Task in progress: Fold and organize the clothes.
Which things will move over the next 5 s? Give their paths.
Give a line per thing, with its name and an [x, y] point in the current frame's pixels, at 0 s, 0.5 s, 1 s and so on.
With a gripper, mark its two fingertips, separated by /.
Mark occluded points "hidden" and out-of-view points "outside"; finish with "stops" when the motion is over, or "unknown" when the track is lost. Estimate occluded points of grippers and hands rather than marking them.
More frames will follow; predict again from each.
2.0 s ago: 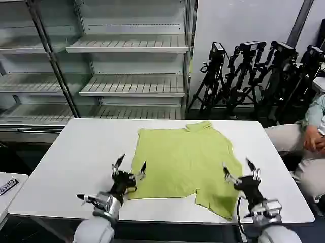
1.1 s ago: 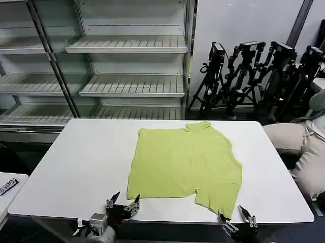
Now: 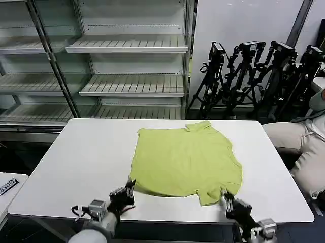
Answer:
lime green T-shirt: [186, 162] [187, 152] [186, 150] [186, 150] [186, 150] [184, 151] [181, 161] [177, 171] [175, 175] stops
robot's left gripper: [135, 175]/[135, 175] [137, 155]/[137, 155] [130, 152]/[145, 152] [129, 157]/[144, 157] [137, 164]/[137, 164] [137, 168]/[137, 168] [122, 182]/[123, 182] [101, 183]/[121, 184] [113, 155]/[130, 158] [120, 144]/[135, 145] [129, 146]/[130, 146]
robot's right gripper: [221, 173]/[221, 173] [218, 151]/[218, 151] [209, 147]/[224, 145] [217, 154]/[233, 153] [231, 164]/[231, 164] [228, 170]/[228, 170] [227, 187]/[227, 187] [214, 178]/[234, 173] [204, 146]/[221, 144] [200, 136]/[215, 135] [203, 136]/[204, 136]

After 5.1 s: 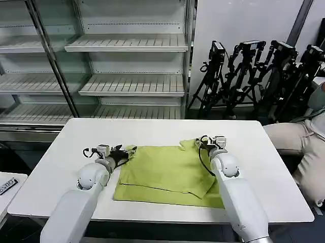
lime green T-shirt: [175, 175] [175, 175] [174, 176] [173, 179] [174, 183] [175, 185] [177, 185] [178, 185] [175, 185] [168, 184] [162, 183]
robot's left gripper: [130, 146]/[130, 146] [132, 148]/[132, 148] [129, 149]/[129, 149] [124, 152]/[125, 152] [125, 167]/[125, 167] [115, 169]/[131, 172] [118, 175]/[130, 176] [127, 179]/[128, 179] [114, 177]/[115, 177] [91, 158]/[91, 158] [140, 161]/[140, 161]
robot's right gripper: [203, 137]/[203, 137] [201, 137]/[201, 137] [205, 136]/[205, 136] [212, 146]/[212, 146] [220, 159]/[220, 159] [212, 163]/[230, 161] [216, 163]/[235, 161] [216, 164]/[236, 162] [217, 165]/[237, 162] [217, 165]/[237, 162] [222, 165]/[242, 162]

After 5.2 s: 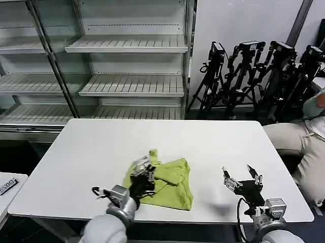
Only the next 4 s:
lime green T-shirt: [159, 183] [161, 183] [161, 184] [161, 184] [134, 180] [107, 176] [80, 173] [104, 175] [144, 178]
robot's left gripper: [156, 164]/[156, 164] [165, 159]/[184, 165] [148, 155]/[167, 159] [130, 171]/[147, 172] [140, 177]/[140, 177] [135, 177]/[136, 177] [64, 160]/[64, 160] [109, 167]/[110, 167] [159, 163]/[177, 163]
robot's right gripper: [223, 164]/[243, 162] [223, 165]/[244, 162] [223, 164]/[243, 162] [223, 165]/[243, 163] [223, 165]/[243, 163] [220, 164]/[239, 162] [215, 161]/[234, 159] [218, 161]/[238, 159] [221, 152]/[241, 149]

